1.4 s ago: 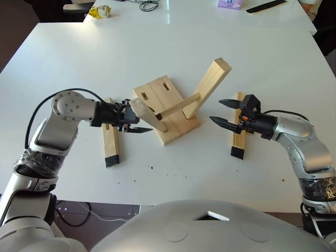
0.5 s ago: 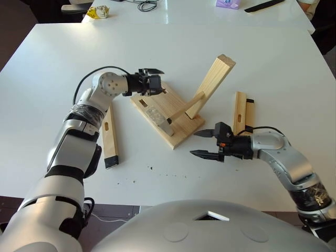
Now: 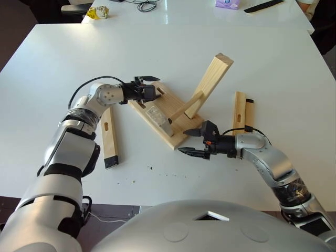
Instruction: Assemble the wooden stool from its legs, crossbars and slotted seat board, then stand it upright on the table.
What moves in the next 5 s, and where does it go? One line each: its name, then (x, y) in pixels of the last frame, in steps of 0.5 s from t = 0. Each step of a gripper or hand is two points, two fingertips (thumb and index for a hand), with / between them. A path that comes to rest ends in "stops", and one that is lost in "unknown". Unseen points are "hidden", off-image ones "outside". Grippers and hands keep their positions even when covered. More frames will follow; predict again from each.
wooden seat board with two braced legs: (180, 106) (182, 104) (184, 102) (186, 101) (188, 101) (188, 102) (188, 102) (185, 103) (181, 101) stops
left gripper: (161, 79)/(161, 96) (159, 85)/(160, 101) (157, 91)/(159, 107) (155, 97)/(158, 112) (154, 101)/(156, 116) (157, 82)/(159, 98) (159, 92)/(159, 108) (158, 110)/(158, 127) (159, 113)/(159, 129) (156, 112)/(158, 128) (132, 85)/(143, 100)
right gripper: (183, 132)/(177, 149) (196, 117)/(190, 134) (210, 103)/(203, 119) (223, 88)/(215, 104) (228, 110)/(217, 126) (202, 133)/(196, 149) (202, 129)/(194, 143) (212, 116)/(202, 128) (216, 104)/(205, 116) (225, 95)/(212, 107) (256, 105)/(254, 105)

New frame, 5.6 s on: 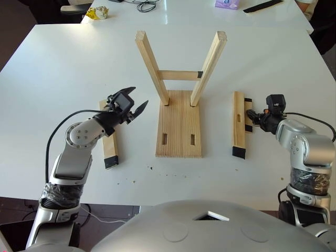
short wooden crossbar with black ends: (249, 116) (249, 116) (249, 116) (251, 115) (268, 68) (234, 65) (210, 79) (199, 85) (192, 89) (190, 92) (182, 90)
left gripper: (136, 87)/(149, 100) (139, 90)/(150, 103) (139, 93)/(151, 106) (135, 89)/(148, 102) (128, 79)/(141, 92) (169, 67)/(177, 83) (191, 72)/(198, 91) (199, 76)/(205, 94) (205, 79)/(207, 94) (204, 81)/(204, 92) (195, 80)/(196, 91)
right gripper: (249, 110)/(247, 111) (244, 114)/(241, 115) (246, 116)/(242, 118) (250, 117)/(246, 121) (270, 72)/(264, 74) (241, 68)/(236, 78) (218, 80)/(214, 93) (208, 85)/(204, 99) (202, 88)/(197, 102) (200, 91)/(196, 104) (205, 98)/(201, 117)

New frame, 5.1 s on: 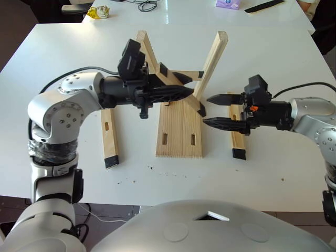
short wooden crossbar with black ends: (180, 89) (123, 71) (95, 87) (91, 113) (93, 114) (93, 118) (92, 120) (95, 121) (103, 123) (110, 125) (117, 125)
slotted wooden leg with black tip: (110, 132) (110, 132) (110, 132) (110, 132) (110, 132) (109, 133) (108, 135) (111, 133) (118, 136) (124, 138) (125, 140)
left gripper: (193, 80)/(194, 91) (133, 65)/(138, 75) (105, 81)/(107, 91) (101, 107)/(103, 117) (103, 108)/(104, 118) (103, 112)/(104, 121) (102, 114)/(103, 124) (105, 114)/(107, 124) (113, 117)/(115, 127) (120, 118)/(122, 128) (125, 121)/(130, 135)
right gripper: (206, 100)/(202, 121) (225, 110)/(215, 132) (231, 114)/(216, 132) (234, 115)/(217, 133) (233, 115)/(216, 133) (232, 116)/(215, 134) (233, 116)/(215, 133) (234, 116)/(217, 134) (236, 116)/(219, 134) (237, 115)/(221, 134) (234, 117)/(218, 135)

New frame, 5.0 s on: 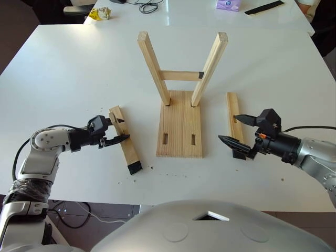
short wooden crossbar with black ends: (117, 125) (111, 128) (109, 129) (107, 130) (107, 128) (108, 127) (108, 125) (106, 124) (110, 122) (115, 118) (107, 117)
slotted wooden leg with black tip: (125, 140) (122, 142) (122, 142) (121, 142) (121, 141) (121, 139) (120, 137) (120, 137) (120, 136) (118, 134) (116, 133)
left gripper: (125, 121)/(130, 135) (119, 120)/(126, 138) (109, 99)/(116, 118) (113, 89)/(119, 109) (121, 89)/(127, 108) (126, 91)/(132, 108) (132, 99)/(137, 115) (139, 132)/(144, 150) (140, 154)/(143, 174) (129, 156)/(133, 173) (116, 150)/(126, 164)
right gripper: (234, 117)/(218, 135) (236, 112)/(220, 131) (237, 110)/(221, 129) (237, 109)/(221, 129) (236, 109)/(220, 129) (234, 109)/(218, 129) (234, 109)/(218, 129) (236, 110)/(219, 130) (237, 111)/(219, 130) (236, 113)/(218, 132) (237, 116)/(219, 134)

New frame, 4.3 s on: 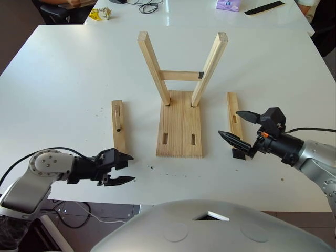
short wooden crossbar with black ends: (118, 118) (110, 117) (102, 116) (97, 116) (101, 116) (101, 114) (95, 99) (58, 35) hidden (197, 2) (177, 21)
slotted wooden leg with black tip: (119, 134) (117, 133) (115, 132) (113, 131) (113, 131) (115, 130) (111, 115) (82, 50) (101, 9) (202, 33) (227, 44)
left gripper: (134, 159)/(135, 177) (121, 152)/(129, 168) (108, 146)/(122, 158) (99, 140)/(118, 148) (103, 139)/(121, 141) (106, 137)/(122, 137) (103, 123)/(116, 124) (77, 66)/(92, 66) (88, 5)/(105, 7) (188, 30)/(203, 57) (190, 59)/(201, 84)
right gripper: (236, 112)/(218, 131) (236, 115)/(219, 133) (237, 118)/(219, 136) (238, 120)/(219, 137) (237, 119)/(218, 137) (237, 118)/(218, 136) (237, 115)/(218, 133) (238, 107)/(219, 124) (256, 67)/(239, 85) (263, 36)/(261, 69) (248, 44)/(241, 81)
human hand: (80, 2)/(79, 6) outside outside outside outside outside outside (94, 1)/(97, 3) outside outside outside

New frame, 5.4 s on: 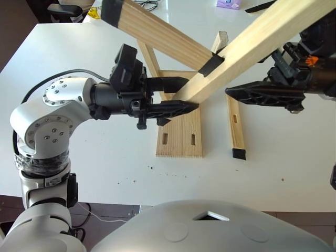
wooden seat board with two braced legs: (180, 99) (180, 99) (180, 99) (180, 99) (180, 99) (180, 99) (180, 99) (180, 99) (180, 98) (174, 100) (161, 108)
short wooden crossbar with black ends: (161, 36) (165, 40) (162, 45) (171, 50) (191, 49) (186, 107) (182, 118) (181, 121) (180, 120) (173, 123) (163, 136)
slotted wooden leg with black tip: (247, 54) (249, 54) (249, 53) (250, 52) (261, 56) (233, 104) (224, 116) (223, 118) (221, 118) (213, 120) (204, 131)
left gripper: (191, 81)/(200, 106) (194, 84)/(202, 109) (192, 87)/(200, 111) (189, 88)/(195, 114) (164, 105)/(169, 130) (153, 120)/(157, 144) (156, 122)/(160, 147) (157, 125)/(160, 150) (158, 127)/(160, 152) (157, 129)/(158, 155) (150, 131)/(151, 157)
right gripper: (236, 51)/(225, 91) (215, 55)/(215, 90) (220, 67)/(212, 87) (222, 63)/(214, 81) (234, 59)/(229, 79) (214, 105)/(211, 121) (208, 114)/(206, 131) (207, 116)/(205, 133) (205, 116)/(204, 132) (198, 119)/(197, 135) (189, 128)/(189, 146)
human hand: outside outside outside outside (67, 6)/(65, 12) (66, 12)/(63, 17) (58, 12)/(57, 18) (53, 13)/(55, 19) outside outside outside

